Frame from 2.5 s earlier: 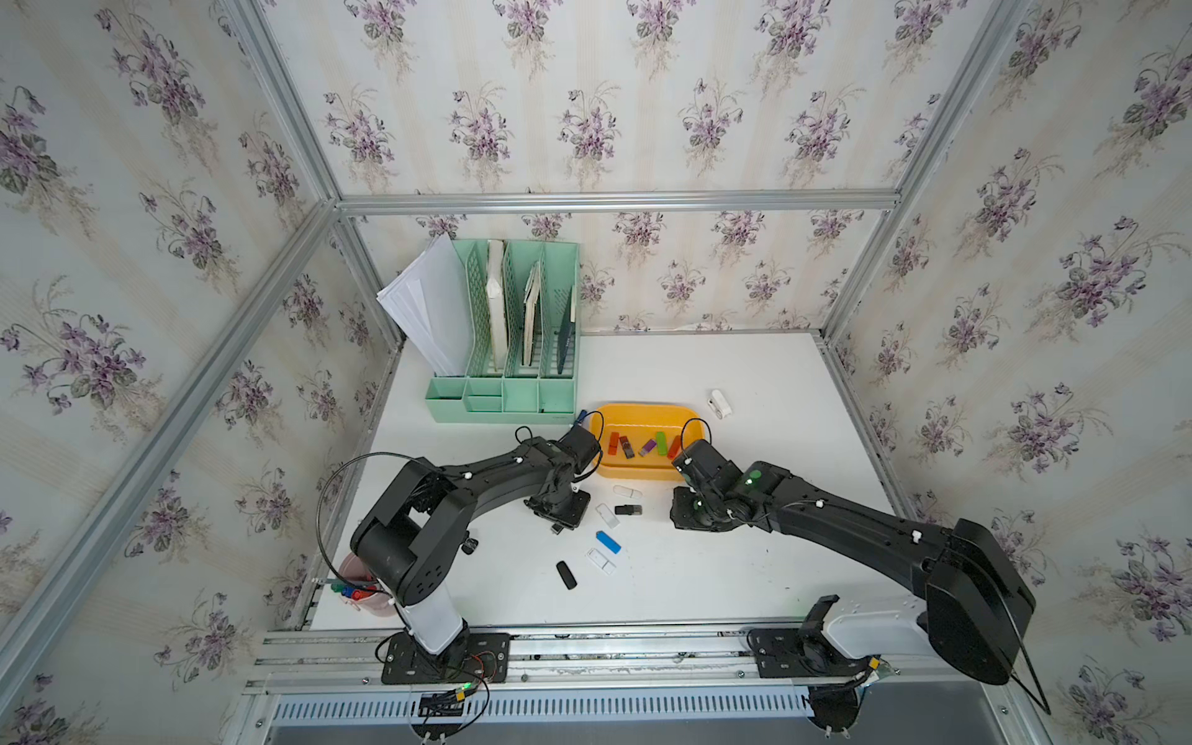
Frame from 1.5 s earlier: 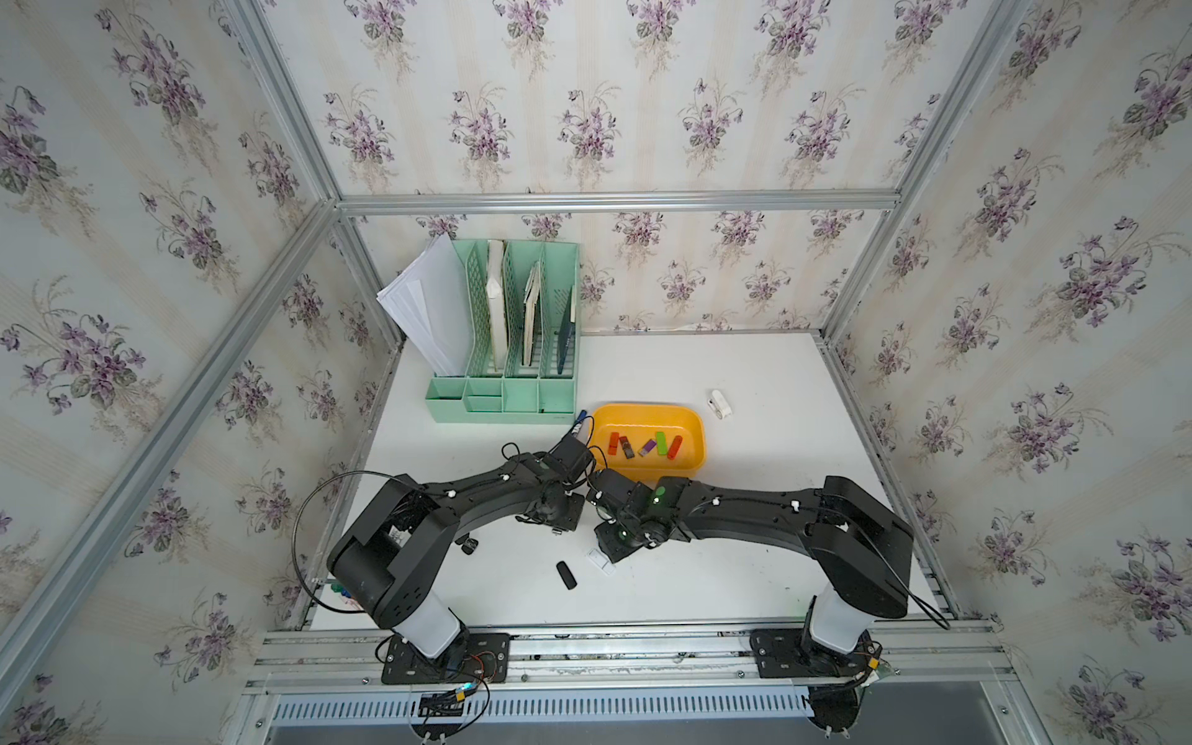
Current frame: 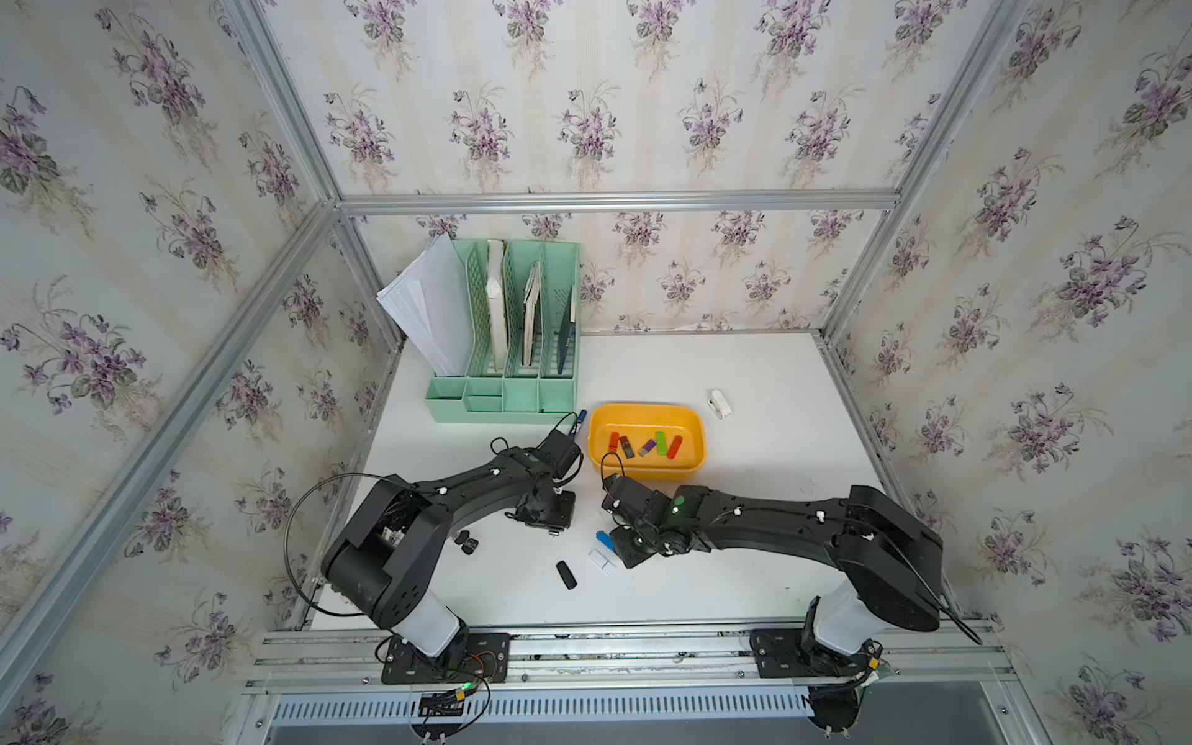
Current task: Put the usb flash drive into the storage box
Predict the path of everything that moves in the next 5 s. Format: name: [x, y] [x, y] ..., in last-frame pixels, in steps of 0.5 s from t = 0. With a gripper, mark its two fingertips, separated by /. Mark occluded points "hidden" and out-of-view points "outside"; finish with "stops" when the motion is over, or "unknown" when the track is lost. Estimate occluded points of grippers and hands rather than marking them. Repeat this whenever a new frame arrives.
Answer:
black and silver USB flash drive: [555, 531] [548, 532] [544, 533] [544, 532] [541, 531] [535, 530] [529, 529] [526, 529] [523, 529] [530, 513] [542, 486]
robot's left gripper: [547, 526]/[561, 528] [536, 536]/[550, 539] [535, 533]/[554, 537] [539, 524]/[557, 528] [540, 524]/[555, 528] [542, 525]/[552, 527] [528, 527]/[539, 528] [522, 524]/[533, 526] [520, 523]/[532, 524] [521, 518]/[533, 519] [540, 481]/[551, 482]
robot's right gripper: [616, 550]/[633, 540] [615, 556]/[632, 545] [602, 569]/[619, 555] [603, 569]/[620, 555] [603, 570]/[620, 555] [596, 573]/[613, 558] [593, 571]/[609, 557] [597, 570]/[609, 559] [601, 564]/[609, 557] [602, 532]/[610, 527] [636, 440]/[645, 437]

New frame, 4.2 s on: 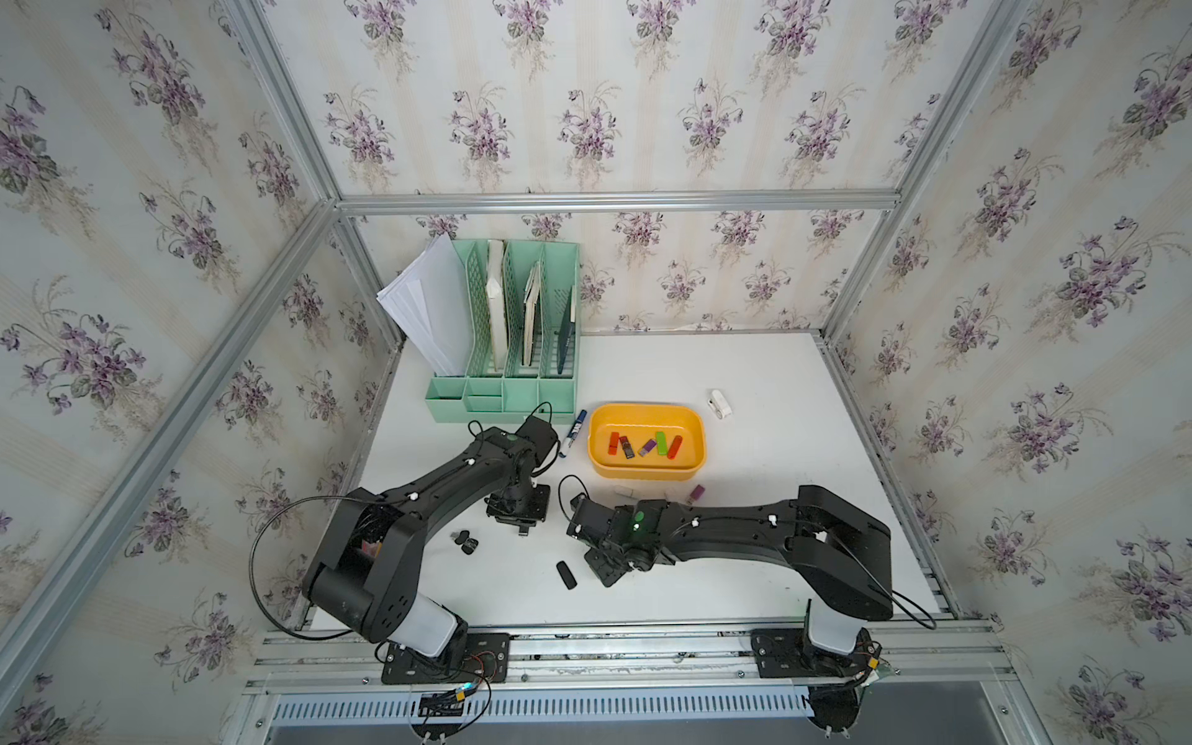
black and silver USB flash drive: [523, 529] [535, 502] [553, 469] [572, 450] [582, 441] [594, 436] [613, 434] [611, 438] stops
robot's left gripper: [520, 522]/[531, 523] [526, 507]/[537, 508] [551, 462]/[562, 463] [572, 442]/[582, 443] [580, 433]/[591, 434] [593, 432]/[603, 433] [614, 431]/[624, 432] [610, 435]/[620, 438] [602, 434]/[613, 438] [600, 430]/[619, 437] [575, 445]/[607, 454]
robot's right gripper: [601, 562]/[609, 555] [616, 491]/[624, 486] [637, 435]/[645, 432] [632, 440]/[640, 437] [629, 441]/[639, 437] [636, 422]/[653, 418] [701, 448]/[719, 447] [707, 423]/[727, 422] [719, 428]/[740, 427] [711, 439]/[733, 438] [690, 436]/[718, 435]

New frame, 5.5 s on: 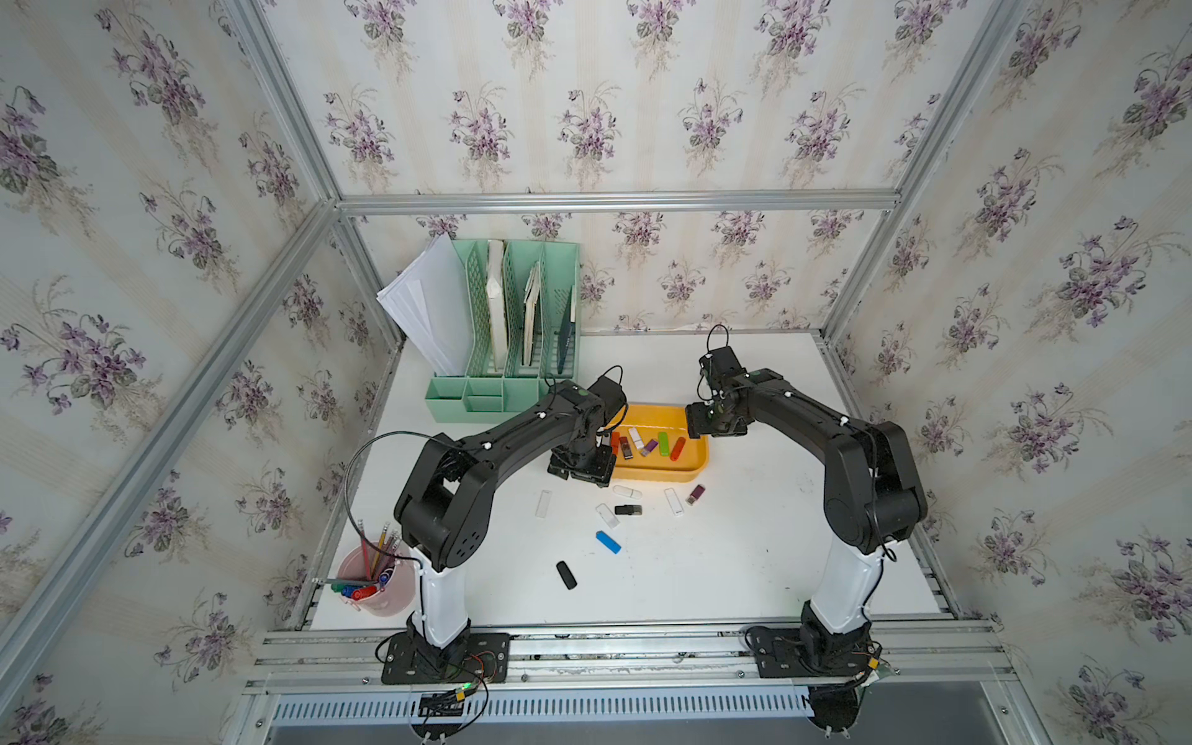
robot's left gripper: [568, 476]/[602, 484] [583, 460]/[615, 468] [580, 444]/[611, 451] [580, 441]/[612, 449] [581, 439]/[613, 447] [581, 434]/[613, 440] [582, 429]/[614, 434] [591, 425]/[622, 430] [601, 415]/[631, 418] [599, 404]/[631, 406] [542, 470]/[576, 475]
robot's right gripper: [690, 431]/[720, 429] [690, 457]/[723, 454] [671, 479]/[703, 474] [654, 478]/[687, 473] [658, 476]/[693, 475] [680, 454]/[714, 459] [713, 430]/[747, 439] [718, 445]/[752, 453] [696, 464]/[730, 469] [693, 466]/[728, 472] [695, 491]/[725, 498]

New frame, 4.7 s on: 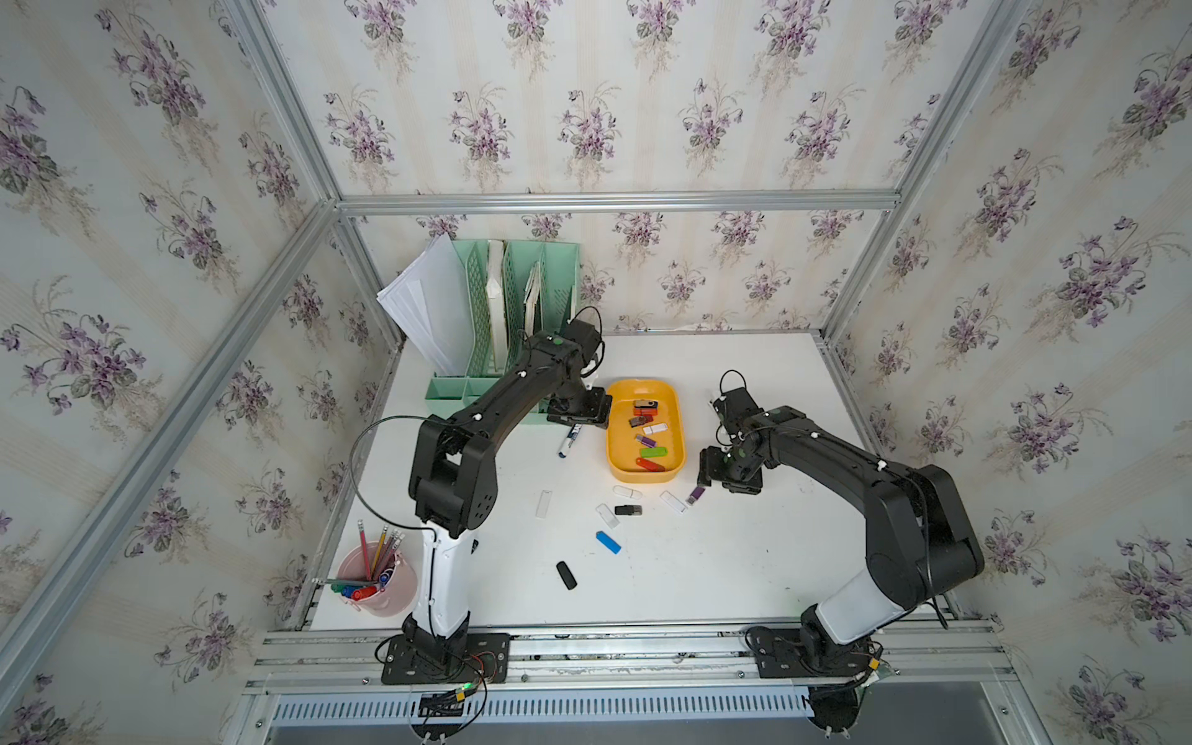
robot's left gripper: [574, 422]/[608, 425] [534, 484]/[567, 488] [531, 491]/[562, 496] [529, 495]/[561, 500] [529, 497]/[560, 502] [532, 500]/[556, 504] stops
robot's right gripper: [698, 483]/[729, 489] [694, 496]/[722, 503] [692, 490]/[719, 497] [688, 489]/[716, 494] [696, 495]/[719, 499] [697, 496]/[715, 499] [700, 499]/[712, 500] [701, 499]/[710, 500] [698, 497]/[707, 498] [692, 445]/[701, 447] [652, 422]/[660, 422]

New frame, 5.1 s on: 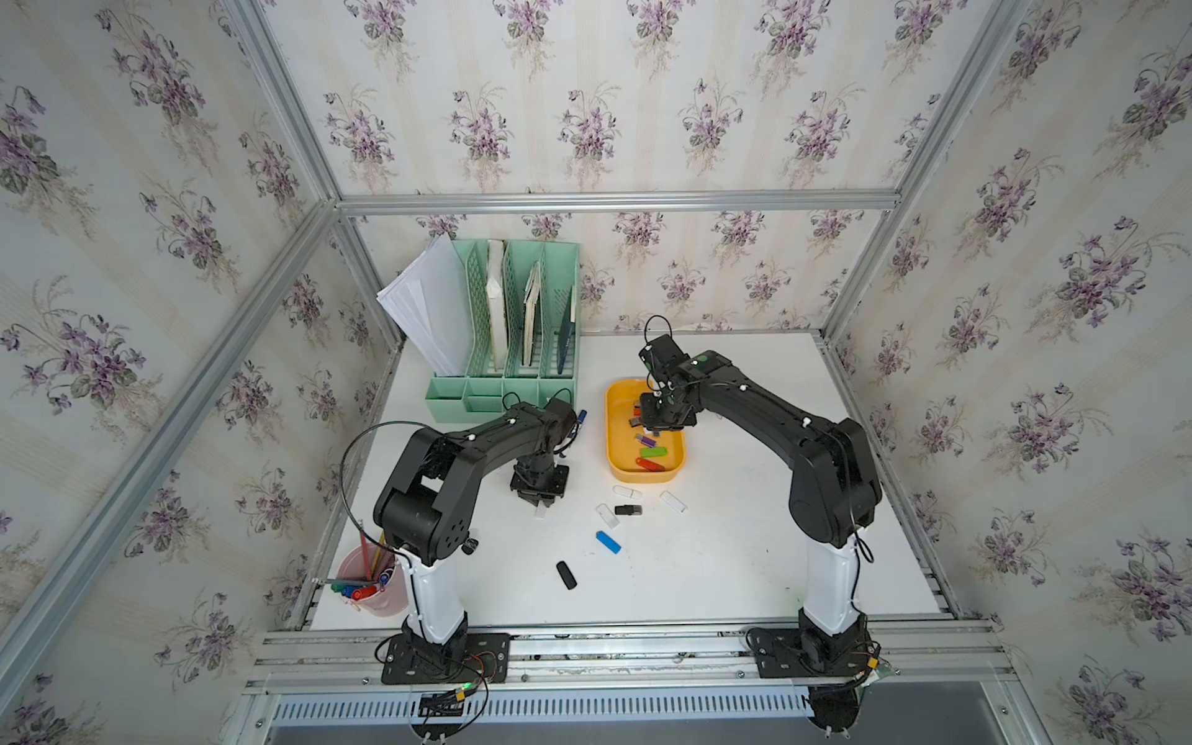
white USB flash drive: [542, 503] [542, 503] [542, 503] [542, 503] [542, 503] [542, 502] [544, 499] [570, 454] [598, 434] [608, 436] [615, 438]
robot's left gripper: [539, 505]/[549, 506] [538, 508]/[549, 509] [538, 508]/[549, 509] [538, 508]/[549, 509] [538, 508]/[549, 510] [538, 508]/[548, 510] [541, 500]/[550, 502] [566, 444]/[576, 446] [602, 421]/[612, 424] [601, 434]/[611, 436] [613, 433]/[623, 435]
robot's right gripper: [649, 425]/[658, 425] [653, 431]/[661, 430] [661, 437]/[669, 436] [661, 445]/[669, 443] [660, 436]/[667, 434] [652, 427]/[672, 423] [674, 420]/[696, 418] [705, 444]/[728, 446] [692, 455]/[714, 458] [673, 466]/[694, 469] [700, 469]/[723, 474]

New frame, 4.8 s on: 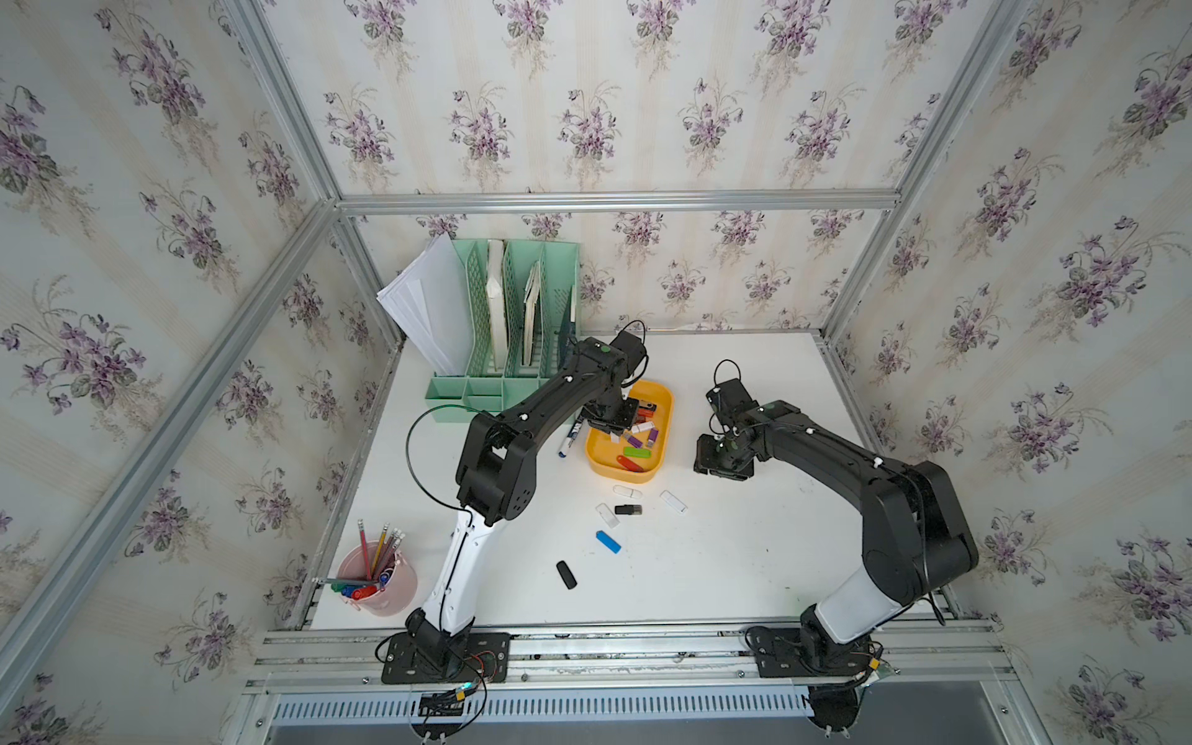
robot's left gripper: [610, 430]/[621, 432] [610, 436]/[620, 439] [602, 426]/[626, 433] [560, 468]/[593, 476] [541, 507]/[577, 513] [534, 537]/[572, 543] [537, 559]/[577, 565] [543, 569]/[579, 574] [546, 573]/[569, 576] stops
robot's right gripper: [694, 469]/[716, 473] [702, 470]/[725, 475] [693, 488]/[717, 489] [665, 510]/[689, 505] [667, 508]/[688, 502] [669, 510]/[685, 505] [670, 509]/[679, 505] [677, 520]/[686, 517] [676, 513]/[685, 510] [677, 493]/[686, 490] [648, 448]/[657, 445]

